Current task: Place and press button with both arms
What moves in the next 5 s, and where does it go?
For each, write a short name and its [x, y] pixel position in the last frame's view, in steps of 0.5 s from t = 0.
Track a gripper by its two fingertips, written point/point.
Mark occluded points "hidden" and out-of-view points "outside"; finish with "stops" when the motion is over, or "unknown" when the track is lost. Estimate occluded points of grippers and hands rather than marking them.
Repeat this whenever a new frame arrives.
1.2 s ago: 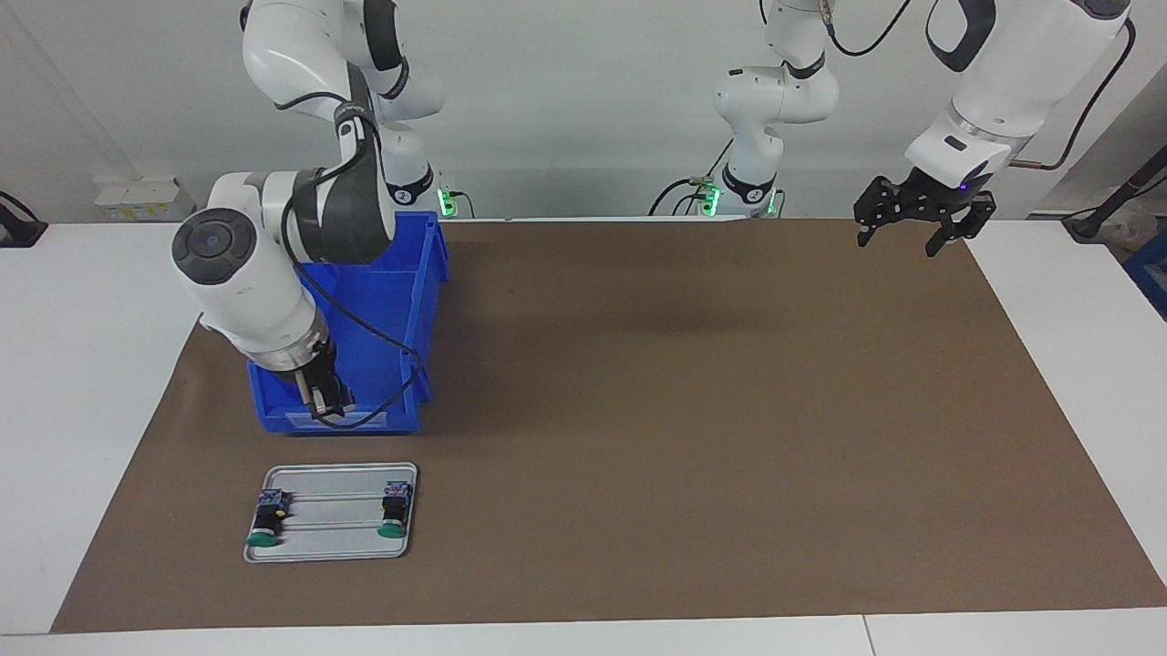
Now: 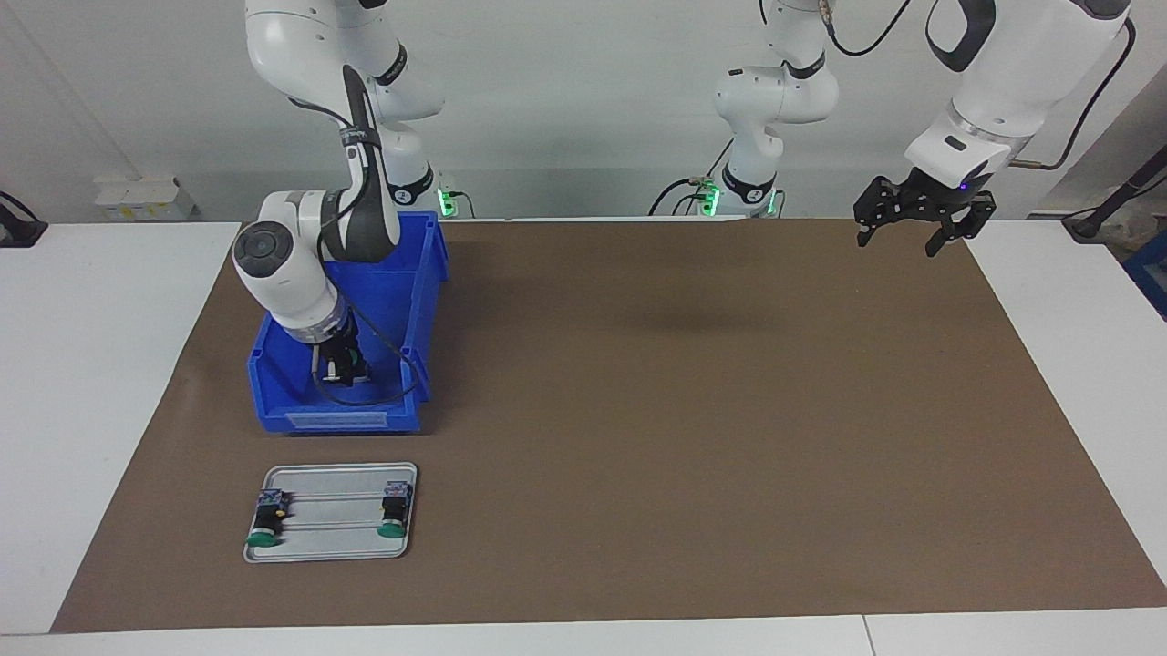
robot's right gripper: [358, 359]/[356, 377] [358, 348]/[353, 384] [350, 343]/[344, 385] [316, 326]/[317, 370] [327, 296]/[354, 331] [328, 290]/[383, 301] [304, 260]/[368, 257] [244, 245]/[310, 239] [261, 250]/[326, 244] stops

